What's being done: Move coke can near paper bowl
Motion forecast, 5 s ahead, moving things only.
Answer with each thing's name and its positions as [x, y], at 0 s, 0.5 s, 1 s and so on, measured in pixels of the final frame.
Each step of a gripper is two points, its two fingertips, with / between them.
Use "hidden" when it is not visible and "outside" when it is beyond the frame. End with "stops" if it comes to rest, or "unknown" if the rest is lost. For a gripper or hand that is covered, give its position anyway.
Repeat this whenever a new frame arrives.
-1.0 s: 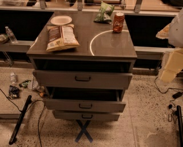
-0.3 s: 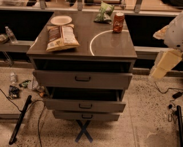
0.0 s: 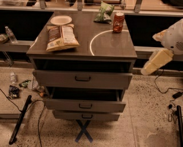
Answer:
red coke can: [118, 22] [118, 22] [118, 22] [118, 22] [118, 22] [118, 22] [118, 22] [119, 22] [119, 22] [115, 20] [105, 15]
robot gripper: [143, 72]/[144, 67] [135, 56]/[137, 52] [130, 45]/[133, 41] [125, 38]/[128, 35] [120, 34]/[123, 30] [114, 29]/[118, 25] [110, 23]/[114, 19] [108, 20]/[112, 18] [110, 20]/[114, 18] [108, 18]/[111, 16] [98, 13]/[101, 11]

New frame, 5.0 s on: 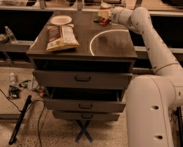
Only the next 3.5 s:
red coke can: [105, 15] [93, 15] [81, 16] [75, 17] [74, 18] stops
robot gripper: [98, 13]/[101, 11] [86, 12]/[89, 10] [73, 14]/[77, 12] [68, 15]/[71, 13] [66, 17]/[70, 14] [67, 18]/[71, 14] [72, 18]/[76, 14] [99, 15]/[103, 11]

